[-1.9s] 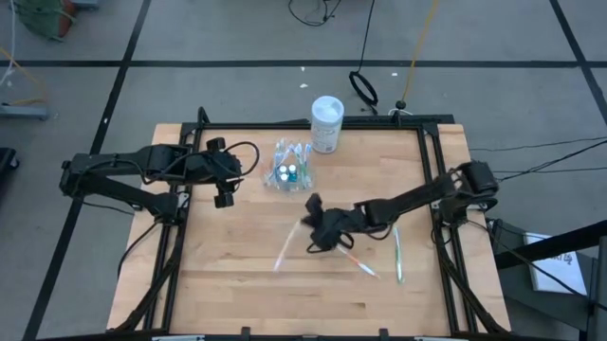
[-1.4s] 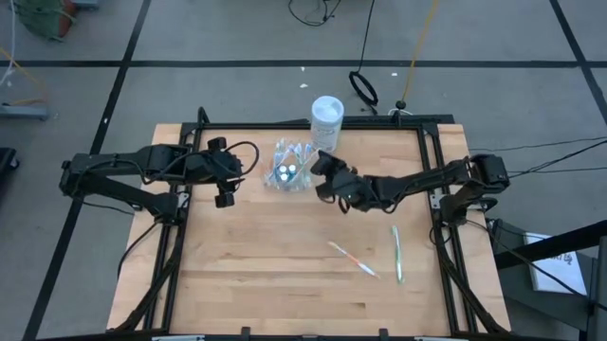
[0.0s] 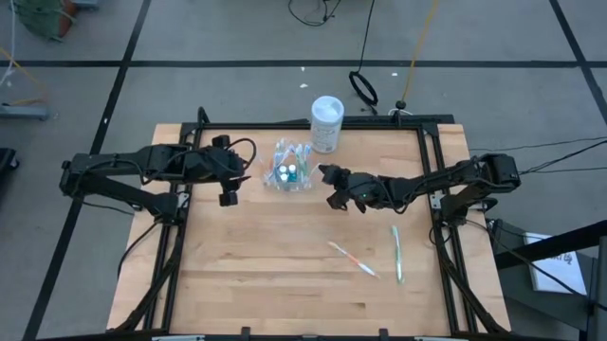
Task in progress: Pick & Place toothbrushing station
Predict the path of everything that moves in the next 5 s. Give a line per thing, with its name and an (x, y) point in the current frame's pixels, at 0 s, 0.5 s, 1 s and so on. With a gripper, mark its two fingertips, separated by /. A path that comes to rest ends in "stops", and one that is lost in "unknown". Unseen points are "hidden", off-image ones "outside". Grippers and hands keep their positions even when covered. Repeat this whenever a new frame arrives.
orange and white toothbrush: (355, 260) (355, 260) (355, 260) (355, 260) (355, 260) (346, 247) (331, 225) (316, 206) (307, 199) (313, 194) (317, 189)
robot's left gripper: (249, 163)/(251, 176) (250, 162)/(252, 175) (250, 162)/(253, 175) (250, 162)/(253, 175) (250, 162)/(253, 175) (250, 162)/(253, 175) (250, 162)/(253, 175) (259, 158)/(262, 172) (284, 180)/(286, 192) (310, 188)/(311, 200) (313, 184)/(315, 196)
robot's right gripper: (320, 167)/(319, 166) (325, 169)/(323, 165) (344, 178)/(348, 172) (326, 236)/(327, 227) (338, 247)/(340, 240) (333, 254)/(333, 247) (324, 249)/(323, 248) (307, 190)/(308, 189) (297, 191)/(297, 190) (300, 195)/(300, 193) (313, 187)/(313, 186)

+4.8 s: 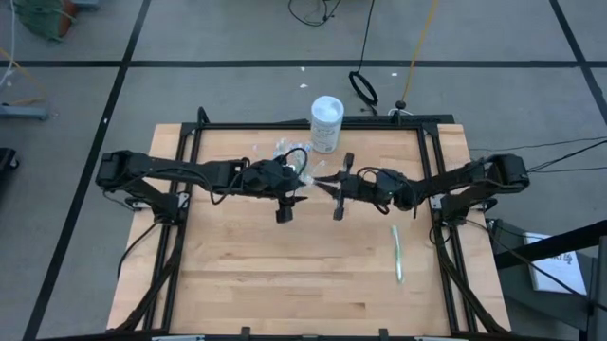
pink and white toothbrush: (311, 174) (311, 174) (311, 174) (311, 174) (311, 174) (311, 174) (307, 174) (305, 174) (302, 174) stops
orange and white toothbrush: (318, 188) (316, 191) (315, 194) (305, 193) (285, 174) (272, 154) (269, 154) (263, 154) (260, 153) (256, 152) (254, 152)
robot's left gripper: (304, 187)/(305, 199) (321, 186)/(321, 199) (321, 190)/(321, 196) (313, 195)/(314, 198) (275, 178)/(276, 180) (272, 158)/(272, 159) (271, 164)/(272, 165) (265, 166)/(266, 167) (263, 168)/(264, 170) (257, 165)/(259, 170) (245, 161)/(249, 171)
robot's right gripper: (313, 180)/(313, 179) (312, 187)/(312, 186) (312, 188)/(312, 186) (311, 192)/(312, 184) (312, 187)/(313, 178) (311, 188)/(313, 178) (311, 188)/(313, 179) (311, 188)/(313, 179) (311, 188)/(313, 179) (311, 190)/(313, 181) (315, 198)/(316, 189)

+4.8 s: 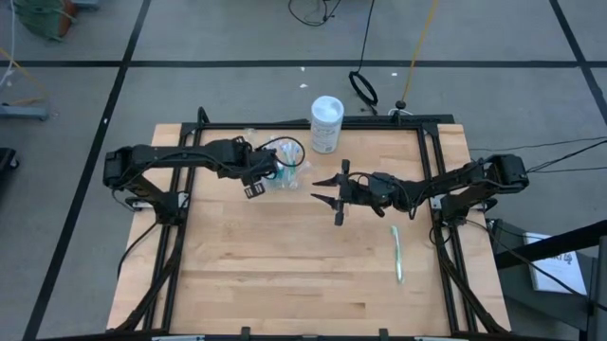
green and white toothbrush: (397, 254) (397, 254) (397, 253) (398, 249) (389, 236) (339, 210) (308, 184) (292, 164) (287, 165) stops
robot's left gripper: (250, 162)/(254, 172) (245, 160)/(249, 171) (250, 158)/(255, 169) (250, 158)/(255, 169) (254, 157)/(259, 168) (257, 156)/(262, 167) (255, 165)/(258, 176) (238, 149)/(244, 160) stops
robot's right gripper: (311, 192)/(313, 183) (336, 213)/(338, 204) (396, 243)/(402, 237) (396, 238)/(402, 234) (381, 226)/(382, 226) (340, 196)/(340, 196) (300, 179)/(300, 179) (284, 153)/(284, 153) (281, 162)/(281, 162) (288, 167)/(288, 167) (287, 170)/(289, 168)

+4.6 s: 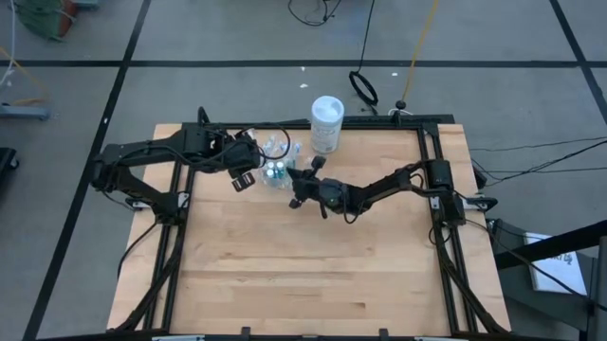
robot's left gripper: (238, 150)/(244, 161) (238, 150)/(244, 161) (234, 148)/(239, 159) (205, 140)/(212, 151) (211, 160)/(214, 172) (221, 170)/(224, 181) (232, 176)/(234, 188) (238, 179)/(241, 191) stops
robot's right gripper: (288, 167)/(288, 167) (288, 171)/(291, 167) (302, 181)/(304, 175) (346, 172)/(348, 167) (374, 184)/(374, 180) (383, 186)/(383, 182) (379, 191)/(380, 187) (378, 193)/(379, 189) (376, 197)/(376, 194) stops

